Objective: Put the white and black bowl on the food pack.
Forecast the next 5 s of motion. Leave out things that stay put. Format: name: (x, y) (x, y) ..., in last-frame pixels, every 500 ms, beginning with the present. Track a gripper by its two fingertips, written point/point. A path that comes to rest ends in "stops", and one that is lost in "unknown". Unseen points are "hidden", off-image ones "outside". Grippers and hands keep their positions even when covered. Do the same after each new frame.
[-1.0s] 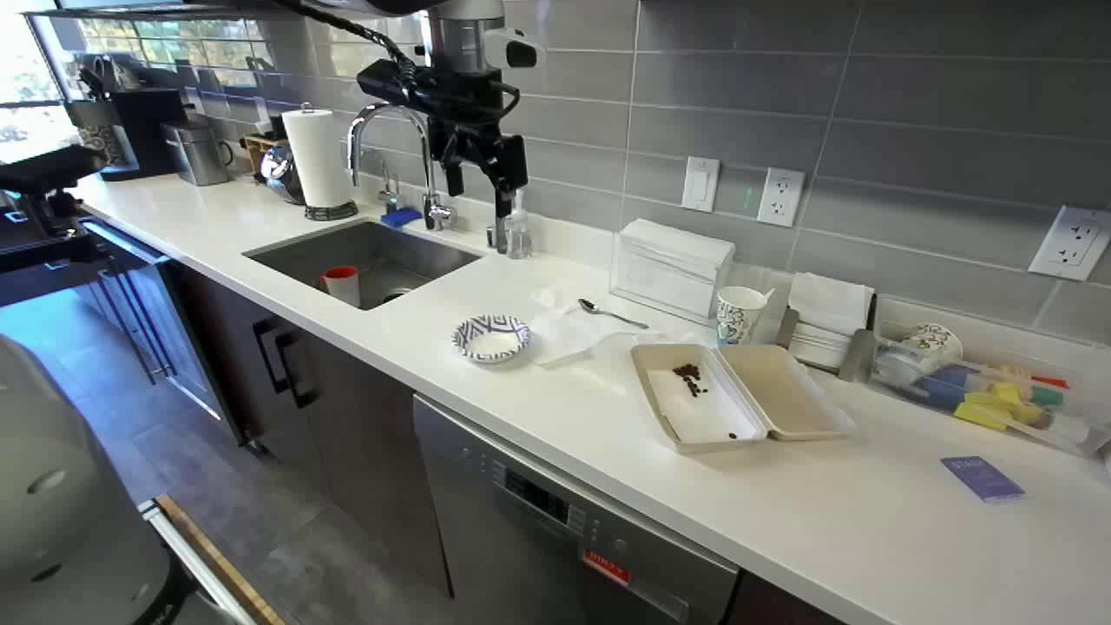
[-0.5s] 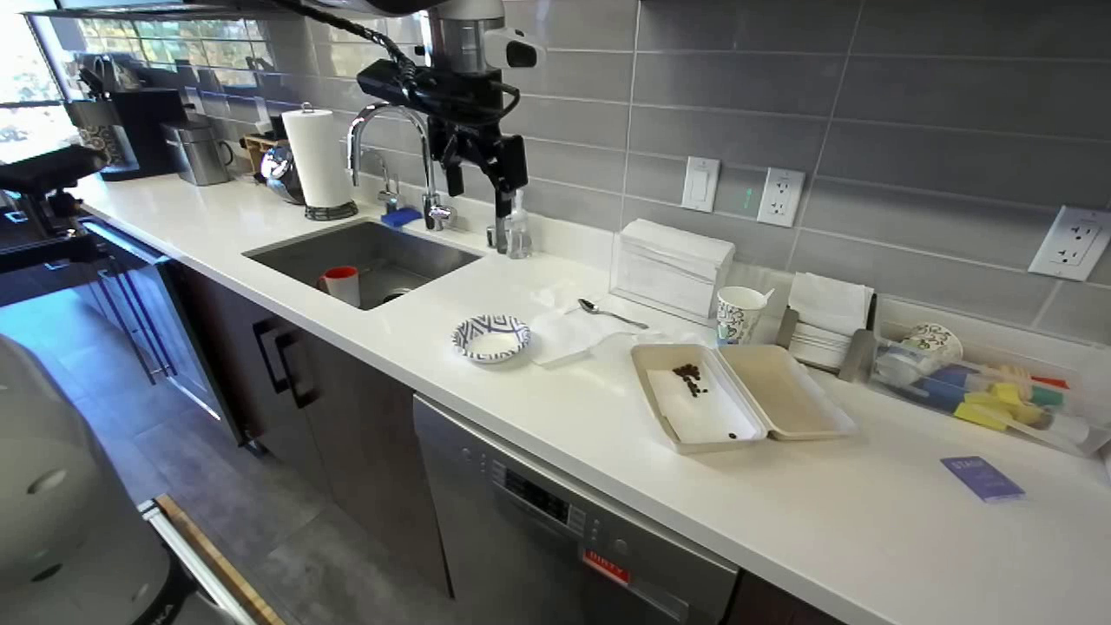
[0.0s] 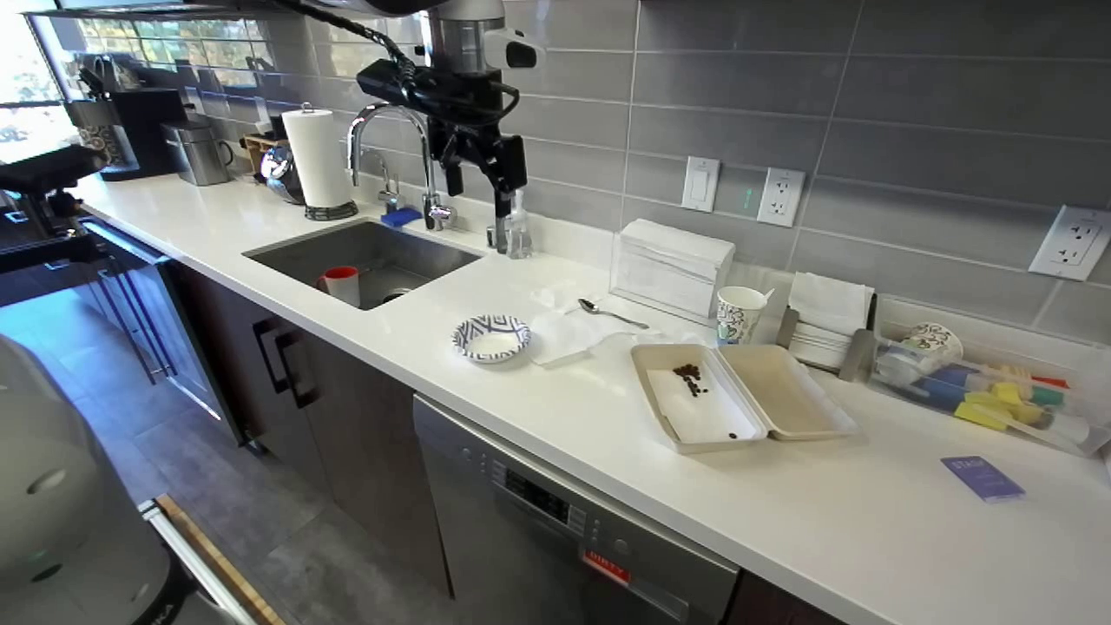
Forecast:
white and black patterned bowl: (491, 339) (491, 339) (491, 339) (491, 339) (491, 339) (490, 339) (489, 338) (510, 307) (546, 293) (587, 284) (627, 278)
gripper: (504, 216)/(460, 197) (494, 264)/(457, 237) (497, 322)/(460, 292) (511, 351)/(481, 321) (511, 366)/(485, 337) (504, 367)/(495, 355) (504, 355)/(502, 353) (521, 330)/(520, 328) (601, 296)/(600, 294) (613, 298)/(612, 295) (636, 303)/(635, 301)

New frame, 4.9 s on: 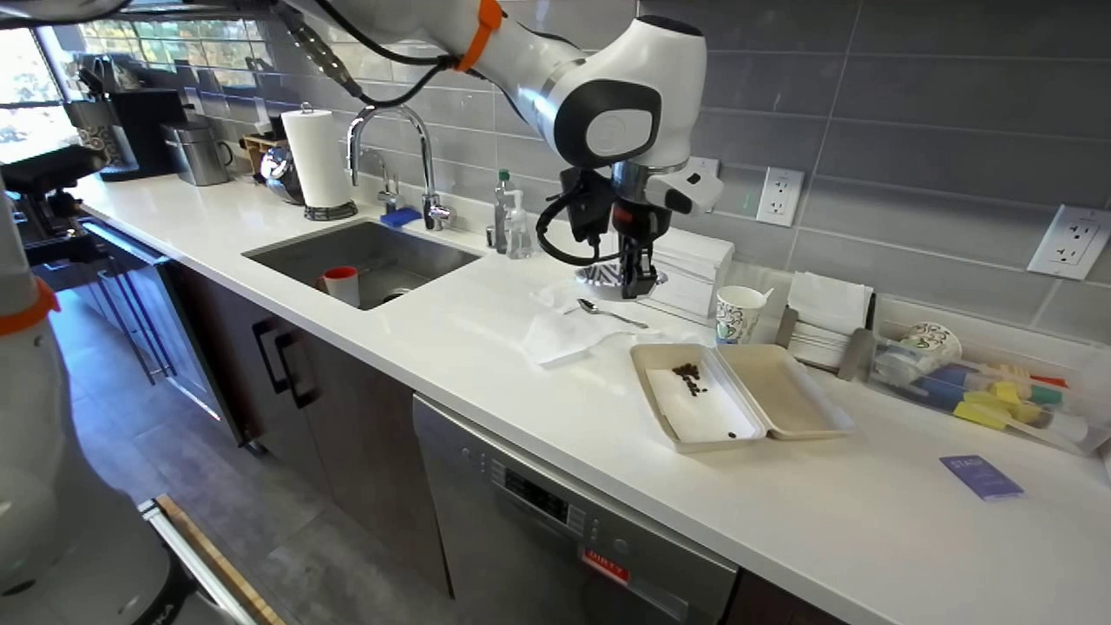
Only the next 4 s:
white and black patterned bowl: (621, 276) (659, 290) (698, 304) (742, 320) (780, 345) (792, 367) (782, 374) (780, 383) (781, 385)
gripper: (630, 301)/(630, 299) (667, 318)/(667, 316) (694, 327)/(694, 325) (739, 342)/(740, 339) (773, 369)/(773, 367) (780, 390)/(781, 388) (776, 393)/(779, 382) (762, 332)/(759, 302) (725, 282)/(701, 254)

